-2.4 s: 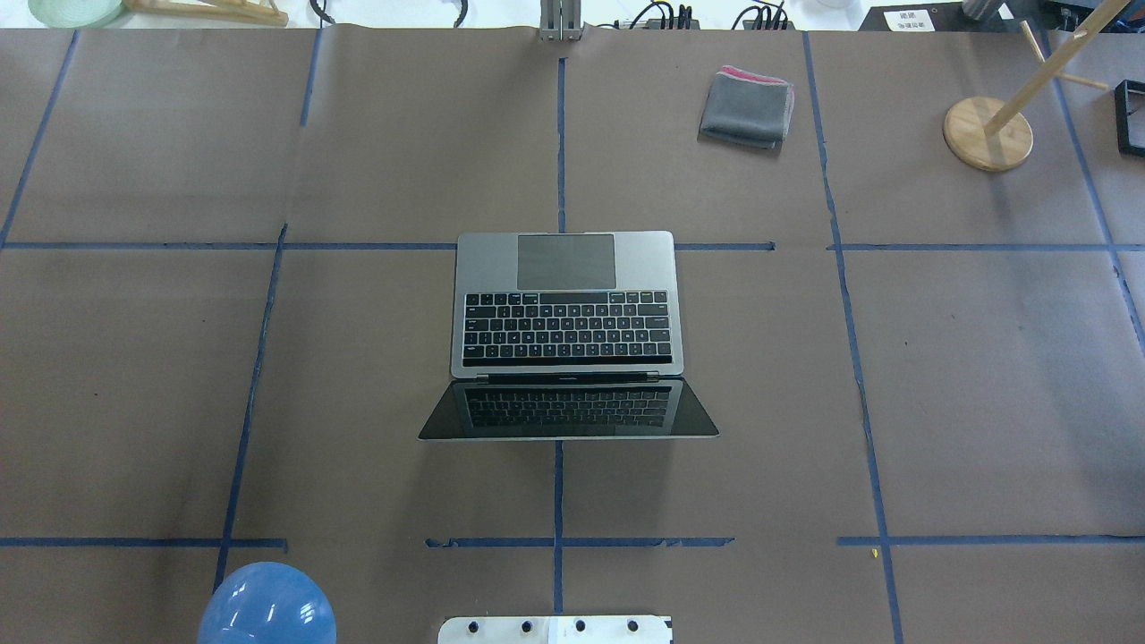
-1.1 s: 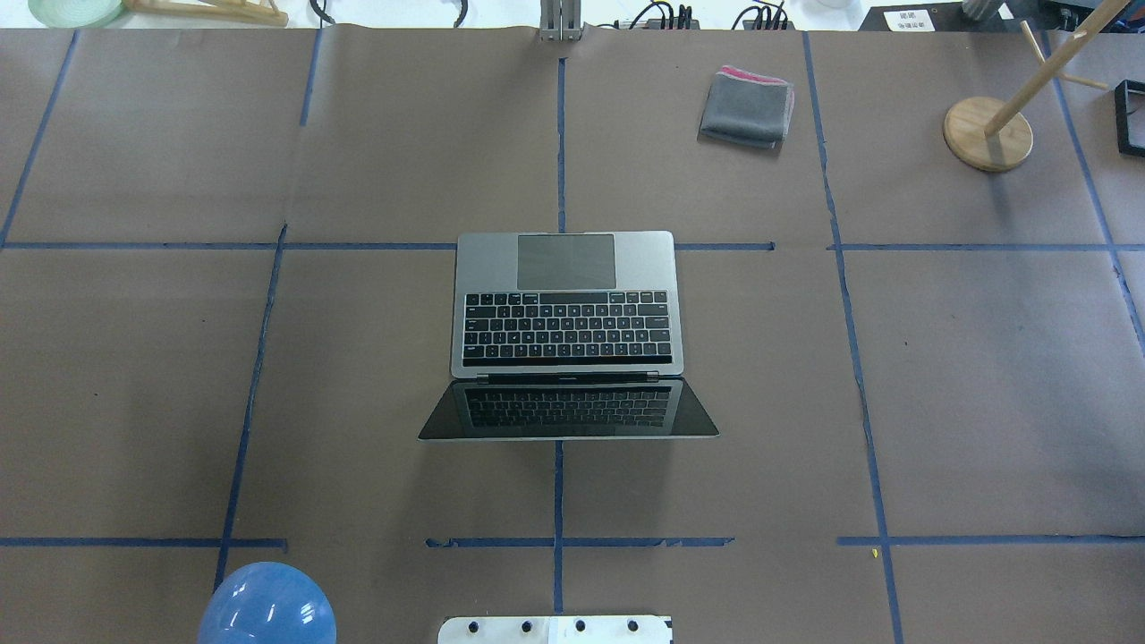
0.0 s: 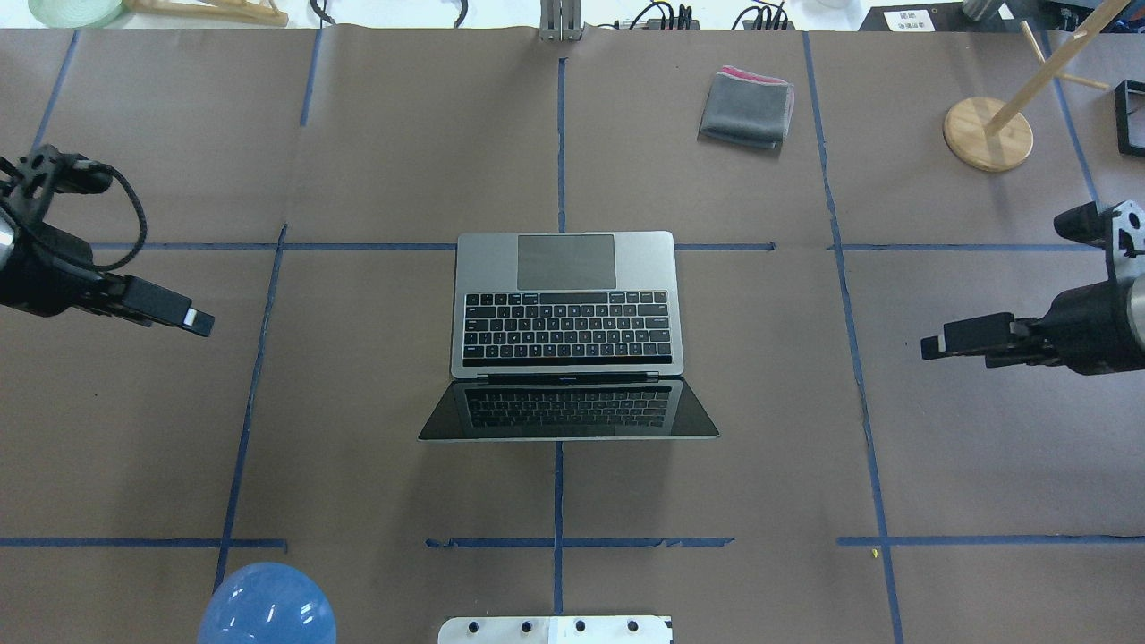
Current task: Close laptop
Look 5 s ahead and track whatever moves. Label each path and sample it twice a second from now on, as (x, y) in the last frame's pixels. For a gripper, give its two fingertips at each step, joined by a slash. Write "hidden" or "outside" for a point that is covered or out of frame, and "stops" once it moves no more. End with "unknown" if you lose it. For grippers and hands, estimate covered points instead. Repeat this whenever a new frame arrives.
gray laptop: (567, 336) (567, 336) (567, 336) (567, 336) (567, 336) (567, 336) (567, 335) (567, 328) (567, 311) (567, 305) (566, 302)
robot's left gripper: (159, 318)/(211, 327) (302, 392)/(352, 401) (367, 453)/(400, 467) (395, 465)/(396, 465) (415, 451)/(415, 451) (429, 467)/(429, 467) (449, 462)/(450, 462) (443, 436)/(444, 436) (436, 375)/(437, 375) (444, 329)/(444, 329) (452, 291)/(452, 291)
robot's right gripper: (924, 349)/(982, 355) (860, 418)/(910, 420) (796, 465)/(825, 462) (754, 477)/(754, 477) (707, 459)/(707, 459) (698, 456)/(698, 456) (697, 454)/(697, 454) (697, 433)/(697, 433) (688, 388)/(688, 388) (695, 331)/(695, 331) (667, 276)/(667, 276)

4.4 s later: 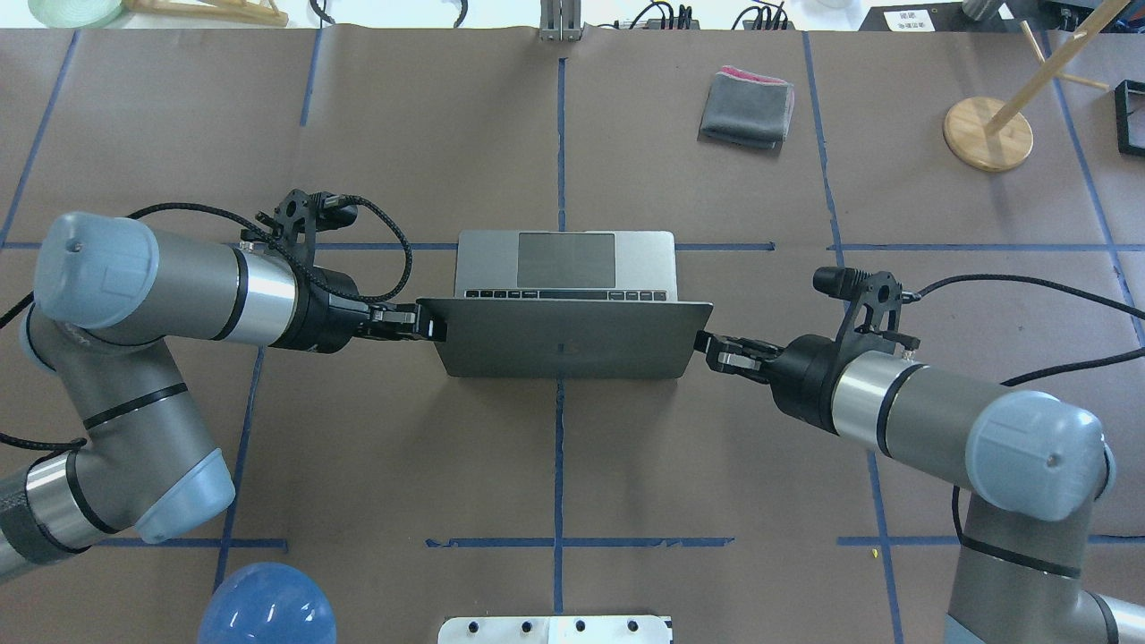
robot's left gripper: (443, 335)/(444, 335) (450, 295)/(451, 295) (458, 282)/(459, 282) (451, 291)/(452, 291) (396, 276)/(424, 273) (218, 227)/(287, 242) outside/(15, 209) outside outside stops
robot's right gripper: (695, 341)/(695, 341) (671, 279)/(671, 279) (653, 272)/(653, 272) (659, 287)/(659, 287) (675, 250)/(712, 263) (819, 221)/(885, 228) (1070, 221)/(1141, 207) outside outside stops

